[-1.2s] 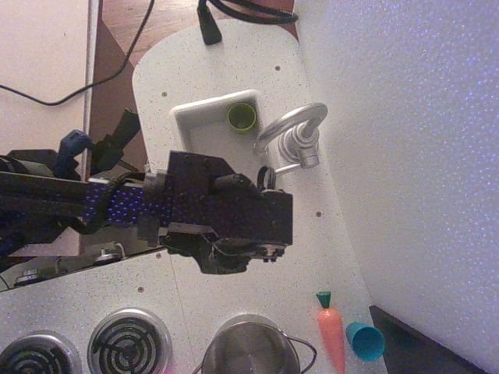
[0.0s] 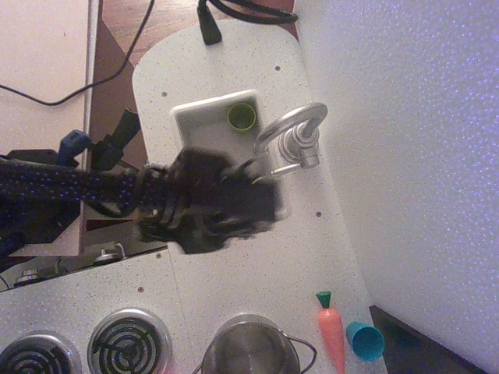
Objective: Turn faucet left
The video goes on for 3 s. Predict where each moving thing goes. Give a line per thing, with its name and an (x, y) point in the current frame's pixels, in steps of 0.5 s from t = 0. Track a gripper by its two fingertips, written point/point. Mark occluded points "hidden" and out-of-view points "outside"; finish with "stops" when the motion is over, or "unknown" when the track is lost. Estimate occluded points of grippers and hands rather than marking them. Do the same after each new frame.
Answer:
silver faucet: (295, 134) (295, 134) (295, 132) (295, 129) (296, 125) stops
black robot gripper: (143, 237)/(140, 226) (189, 223)/(183, 210) (189, 212)/(183, 200) (178, 195)/(172, 182) (178, 179)/(173, 166) (189, 177)/(183, 165) (182, 190)/(176, 178)

